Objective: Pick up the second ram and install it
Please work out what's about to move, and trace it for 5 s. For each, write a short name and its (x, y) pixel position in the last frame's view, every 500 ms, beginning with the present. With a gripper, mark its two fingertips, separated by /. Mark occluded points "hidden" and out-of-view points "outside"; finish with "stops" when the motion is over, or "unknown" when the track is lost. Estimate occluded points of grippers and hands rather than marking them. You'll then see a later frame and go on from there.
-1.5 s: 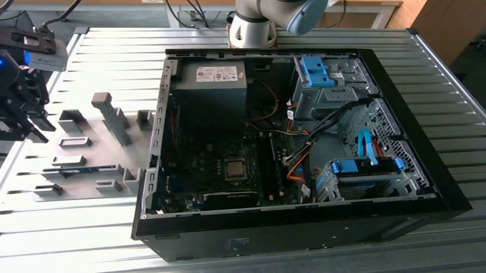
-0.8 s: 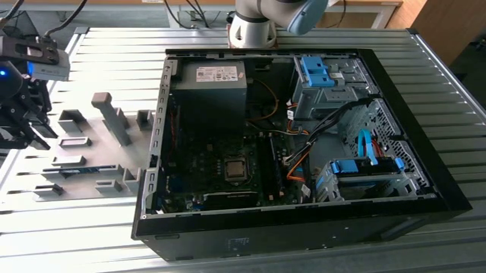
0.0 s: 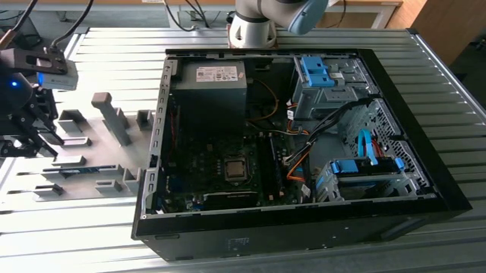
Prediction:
gripper: (59, 146)/(54, 157) (60, 147)/(55, 158) (60, 148)/(55, 158) (62, 150)/(58, 160) (65, 153)/(60, 163) (67, 155)/(63, 166) (68, 156)/(63, 166) (68, 156)/(64, 166) (69, 157)/(64, 167) (70, 159)/(66, 169) (73, 161)/(68, 171)

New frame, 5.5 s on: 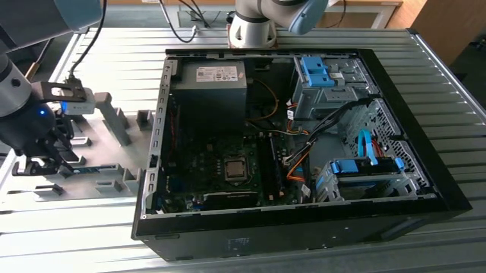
gripper: (74, 163)/(69, 172) (75, 164)/(71, 173) (77, 166)/(73, 176) (77, 166)/(74, 176) (78, 167)/(75, 176) (80, 167)/(76, 177) (80, 169)/(77, 177) stops

